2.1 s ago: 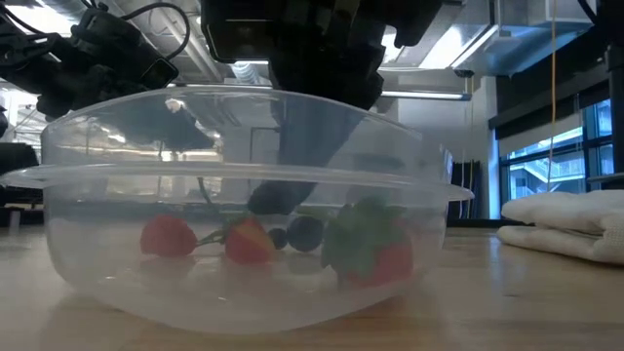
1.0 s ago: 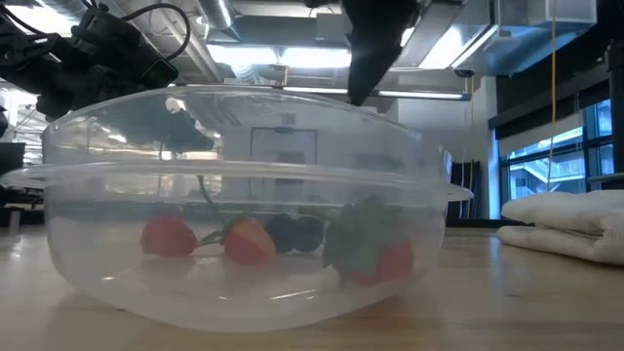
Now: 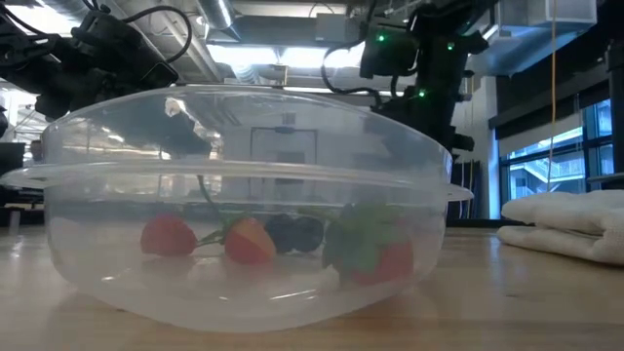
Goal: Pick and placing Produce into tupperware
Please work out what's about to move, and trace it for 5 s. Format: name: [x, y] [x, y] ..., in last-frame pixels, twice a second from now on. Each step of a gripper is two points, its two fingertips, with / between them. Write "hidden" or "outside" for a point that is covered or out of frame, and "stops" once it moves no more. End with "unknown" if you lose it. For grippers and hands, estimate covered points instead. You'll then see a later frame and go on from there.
dark red cherry: hidden hidden hidden hidden hidden hidden [294, 63] [287, 45] [294, 103] [295, 168] [302, 193]
robot's right gripper: [398, 197]/[415, 197] [401, 216]/[418, 216] [403, 227]/[420, 226] [409, 244]/[425, 242] [415, 245]/[422, 244] [377, 205]/[383, 206] [272, 46]/[276, 57] [276, 67]/[278, 77] [290, 120]/[291, 128] [298, 177]/[299, 182] [299, 218]/[300, 220]

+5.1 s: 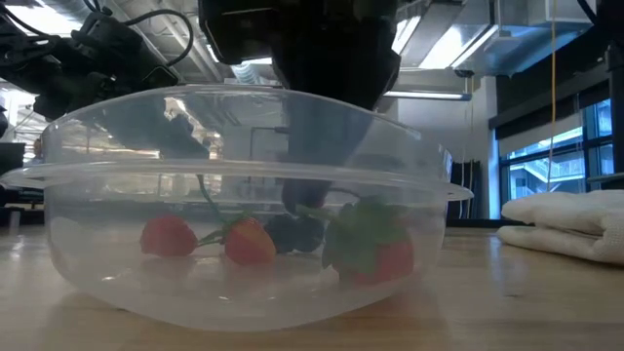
dark red cherry: [303, 198] [302, 217] [302, 227] [302, 236] stops
robot's left gripper: [207, 155]/[193, 148] [207, 155]/[193, 149] [207, 155]/[193, 149] [206, 155]/[193, 149] [204, 155]/[188, 148] [197, 152]/[178, 144] [200, 148]/[182, 140] stops
robot's right gripper: [298, 219]/[300, 221] [292, 217]/[297, 221] [293, 200]/[302, 208] [316, 119]/[321, 126] [322, 113]/[324, 115] [345, 121]/[348, 124] [374, 185]/[381, 185] [355, 184]/[371, 185] [362, 187]/[378, 187] [364, 217]/[379, 214] [367, 229]/[382, 224]

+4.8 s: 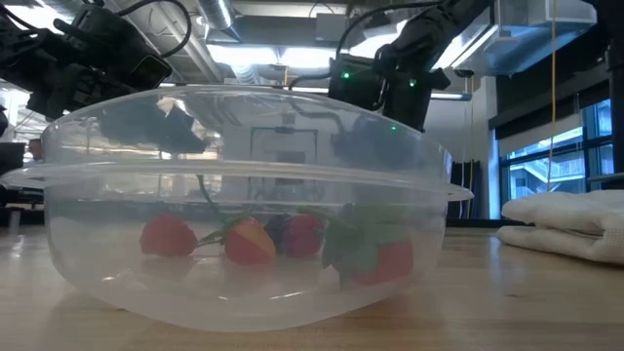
red strawberry: hidden hidden hidden hidden hidden [283, 75] [285, 37] [286, 107] [288, 153] [284, 179] [268, 204]
robot's right gripper: [368, 229]/[381, 223] [364, 229]/[379, 226] [369, 241]/[379, 238] [373, 241]/[378, 239] [351, 213]/[356, 212] [270, 75]/[274, 91] [274, 41]/[276, 65] [275, 112]/[278, 128] [281, 178]/[284, 188] [267, 176]/[272, 189] [266, 176]/[273, 191]

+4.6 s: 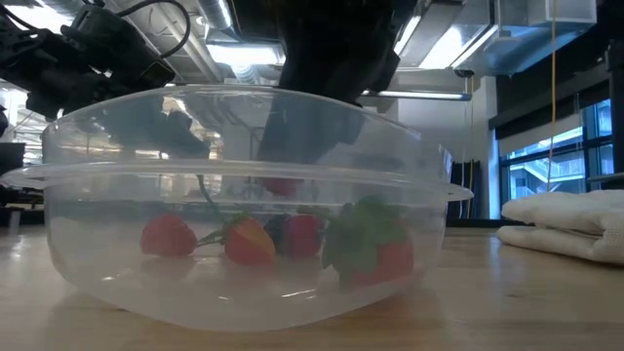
red strawberry: [282, 178] [265, 210] [252, 235] stops
robot's right gripper: [267, 176]/[273, 190] [267, 175]/[274, 190] [293, 142]/[301, 163] [309, 136]/[315, 153] [335, 175]/[342, 176] [326, 194]/[338, 193] [335, 224]/[348, 221] [332, 232]/[345, 228] [339, 240]/[353, 237] [342, 242]/[356, 240] [348, 243]/[356, 241]

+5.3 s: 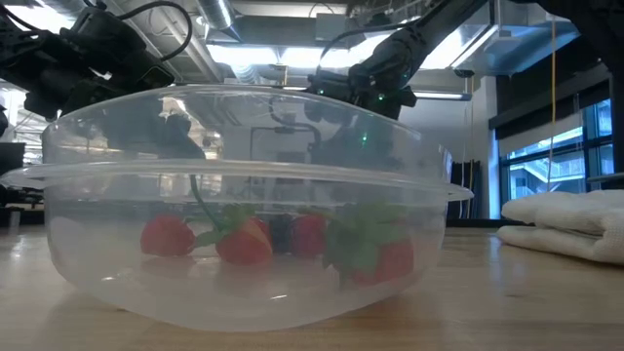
blackberry: hidden hidden hidden [259, 63] [237, 62] [244, 117] [251, 173] [270, 220] [291, 253] stops
robot's right gripper: [347, 242]/[351, 241] [345, 237]/[348, 237] [311, 177]/[314, 179] [247, 33]/[249, 45] [231, 127]/[235, 137] [250, 211]/[254, 216] [248, 210]/[252, 215] [250, 204]/[260, 220] [327, 113]/[331, 125] [353, 140]/[360, 141] [351, 145]/[359, 145]

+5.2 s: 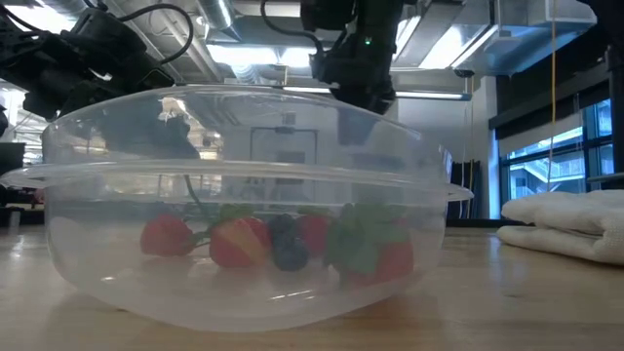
robot's right gripper: [346, 145]/[359, 145] [352, 162]/[372, 156] [377, 211]/[401, 202] [357, 214]/[384, 212] [356, 230]/[382, 225] [353, 229]/[381, 226] [353, 229]/[381, 226] [355, 229]/[379, 227] [358, 229]/[374, 229] [361, 229]/[371, 228] [359, 227]/[368, 226]

